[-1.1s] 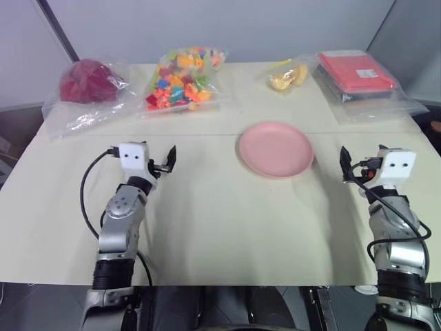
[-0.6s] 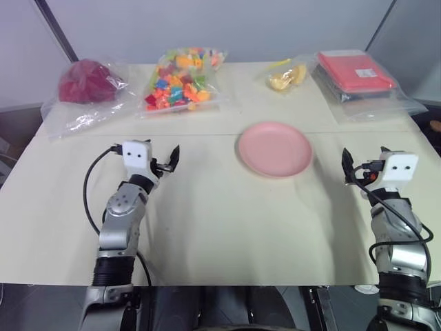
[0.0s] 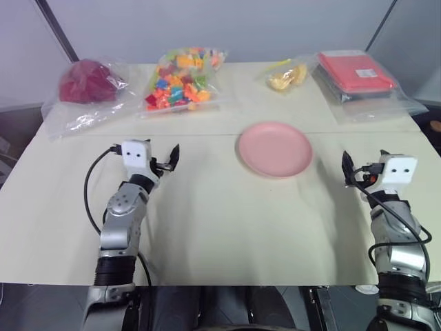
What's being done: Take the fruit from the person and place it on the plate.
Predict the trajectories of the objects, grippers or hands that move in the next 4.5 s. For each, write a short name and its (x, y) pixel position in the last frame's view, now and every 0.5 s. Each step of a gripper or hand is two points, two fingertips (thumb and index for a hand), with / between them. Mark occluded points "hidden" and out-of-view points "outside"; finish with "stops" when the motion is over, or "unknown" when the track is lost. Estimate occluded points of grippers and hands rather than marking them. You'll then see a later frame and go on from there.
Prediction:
yellow mango with red tip: hidden hidden (390, 68) (349, 93) (347, 99) (346, 101) (330, 110) (311, 119) (282, 138) (271, 148)
left gripper: (150, 139)/(179, 143) (150, 137)/(179, 141) (151, 138)/(180, 143) (171, 132)/(196, 146) (192, 130)/(212, 152) (205, 136)/(223, 160) (203, 138)/(220, 161) (200, 138)/(219, 162) (196, 145)/(215, 168) (196, 148)/(215, 170)
right gripper: (345, 150)/(381, 150) (345, 151)/(380, 150) (345, 152)/(382, 152) (347, 152)/(384, 151) (339, 136)/(376, 134) (326, 111)/(363, 105) (309, 115)/(345, 110) (289, 119)/(323, 114) (264, 131)/(292, 125) (256, 134)/(280, 128)
person's hand: outside outside (401, 47)/(354, 66) (360, 74)/(313, 92) (358, 81)/(310, 98) (358, 83)/(309, 99) (367, 92)/(332, 100) (378, 99)/(364, 98) (422, 123)/(416, 119) (434, 131)/(429, 127)

